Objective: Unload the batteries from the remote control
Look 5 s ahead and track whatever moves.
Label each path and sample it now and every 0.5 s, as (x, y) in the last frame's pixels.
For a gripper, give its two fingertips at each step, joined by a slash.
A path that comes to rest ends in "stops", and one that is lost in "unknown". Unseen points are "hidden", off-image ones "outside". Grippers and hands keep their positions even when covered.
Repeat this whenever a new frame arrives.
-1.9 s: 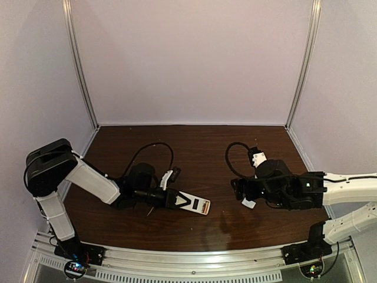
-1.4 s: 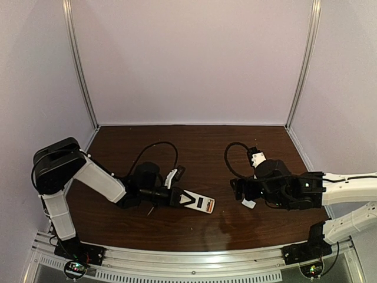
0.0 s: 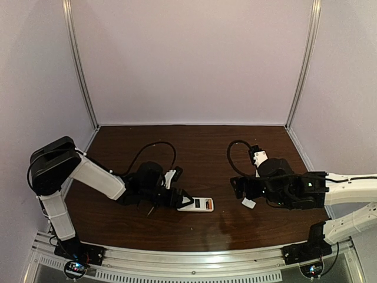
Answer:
yellow-handled screwdriver: (158, 200) (158, 200) (158, 200) (158, 200) (158, 200) (158, 200) (160, 199) (160, 192) (169, 186) (191, 189) (206, 194)
left gripper: (194, 201)/(190, 206) (191, 199)/(187, 204) (178, 193)/(173, 198) (166, 199)/(160, 207) (160, 205)/(151, 214) (156, 208)/(151, 214) (155, 208)/(152, 211) (154, 201)/(152, 205) (161, 197)/(160, 200) (181, 199)/(180, 203) (193, 205)/(192, 208)
right gripper: (231, 180)/(238, 198) (231, 180)/(239, 198) (232, 179)/(240, 198) (230, 180)/(238, 198) (224, 180)/(232, 198) (220, 180)/(229, 198) (220, 180)/(228, 198) (218, 180)/(228, 198) (215, 183)/(226, 201) (219, 187)/(232, 205) (219, 193)/(231, 207)

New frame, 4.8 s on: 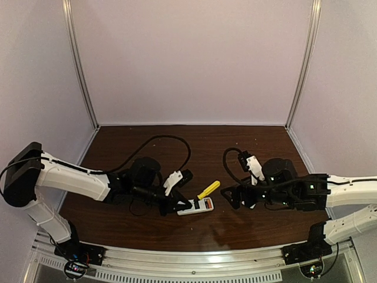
yellow-handled screwdriver: (204, 193) (208, 197) (212, 202) (213, 206) (214, 209) (213, 209) (213, 209) (213, 210) (214, 210) stops
left gripper: (192, 204)/(191, 207) (195, 208)/(193, 211) (197, 211)/(196, 215) (197, 215)/(196, 219) (197, 219)/(196, 222) stops
right gripper: (221, 192)/(235, 208) (216, 195)/(224, 205) (212, 198)/(215, 203) (214, 198)/(214, 208) (214, 200)/(212, 214) (212, 205)/(209, 221) (212, 205)/(211, 219) (213, 205)/(212, 220) (212, 207)/(212, 218) (211, 210)/(211, 217) (211, 213)/(212, 217)

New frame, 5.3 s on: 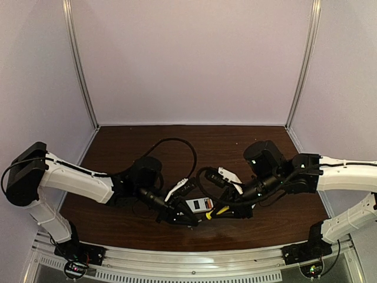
yellow-handled screwdriver: (215, 213) (217, 210) (222, 200) (224, 190) (223, 185) (220, 182) (222, 182) (227, 182) (236, 182) (243, 182) (243, 182)
left gripper: (199, 222)/(197, 225) (197, 213)/(195, 222) (183, 193)/(192, 209) (168, 182)/(184, 199) (167, 190)/(181, 208) (170, 197)/(180, 217) (174, 200)/(182, 221) (178, 200)/(185, 221) (186, 198)/(191, 218) (193, 198)/(197, 215) (195, 199)/(197, 215)
right gripper: (211, 213)/(212, 217) (213, 210)/(214, 214) (218, 198)/(219, 203) (221, 187)/(222, 192) (221, 183)/(221, 188) (217, 180)/(217, 185) (218, 180)/(219, 184) (224, 179)/(224, 184) (233, 179)/(233, 184) (240, 180)/(240, 185) (241, 180)/(241, 185)

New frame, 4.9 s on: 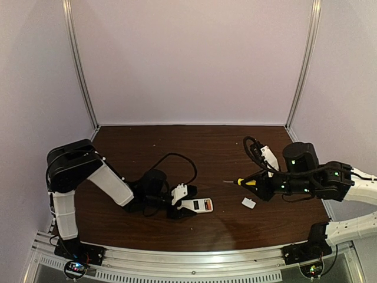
white remote control: (194, 206) (195, 212) (193, 218) (191, 221) (190, 222) (189, 223) (189, 225) stops
yellow-handled screwdriver: (243, 182) (241, 185) (232, 196) (225, 210) (223, 216) (219, 215) (217, 214) (217, 216) (216, 217) (216, 218) (215, 220)
left gripper: (194, 199)/(197, 214) (198, 204)/(196, 220) (195, 211)/(192, 227) (194, 213)/(189, 229) (193, 215)/(188, 229) (193, 216)/(187, 231) (193, 218)/(186, 232) stops
right gripper: (241, 180)/(241, 185) (239, 183)/(239, 188) (230, 193)/(230, 198) (223, 208)/(223, 213) (221, 213)/(222, 219) (218, 213)/(219, 218) (215, 212)/(217, 217) (215, 214)/(217, 219) (215, 214)/(216, 219) (214, 216)/(216, 221) (213, 217)/(215, 223)

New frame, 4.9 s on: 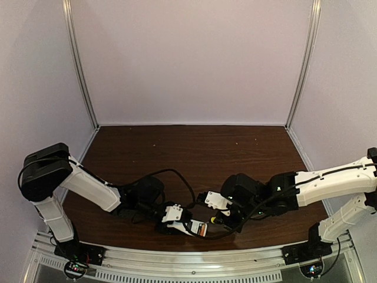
white remote control: (187, 226) (187, 226) (187, 226) (187, 226) (186, 227) (185, 226) (183, 225) (181, 224) (179, 222) (177, 218) (177, 217)
yellow-handled screwdriver: (215, 220) (214, 219) (213, 220) (211, 220) (209, 221) (207, 220) (205, 219) (202, 217) (200, 214) (198, 208) (197, 205)
left gripper: (191, 219)/(185, 233) (191, 219)/(185, 233) (191, 219)/(185, 233) (191, 219)/(184, 233) (190, 219)/(183, 233) (189, 219)/(183, 233) (187, 217)/(181, 232) (184, 216)/(180, 231) (182, 214)/(178, 229) (180, 211)/(177, 227) (180, 209)/(177, 225)
right gripper: (213, 218)/(215, 223) (212, 217)/(214, 222) (212, 217)/(213, 223) (209, 218)/(212, 223) (207, 218)/(210, 224) (205, 218)/(208, 223) (203, 216)/(206, 222) (200, 215)/(204, 220) (199, 212)/(202, 217) (196, 207)/(200, 211) (195, 204)/(199, 208)

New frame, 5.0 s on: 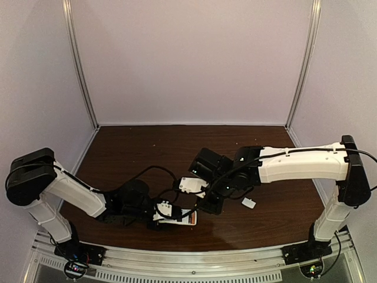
yellow-handled screwdriver: (197, 205) (196, 201) (195, 199) (194, 196) (193, 195) (193, 197) (192, 199) (193, 201) (193, 202) (193, 204) (193, 206)
right gripper: (195, 203)/(199, 208) (194, 200)/(198, 204) (193, 198)/(197, 201) (191, 196)/(195, 199) (190, 195)/(195, 198) (190, 196)/(194, 199) (190, 199)/(194, 202) (190, 200)/(194, 203) (190, 202)/(194, 205) (191, 203)/(195, 206) (191, 205)/(195, 208)

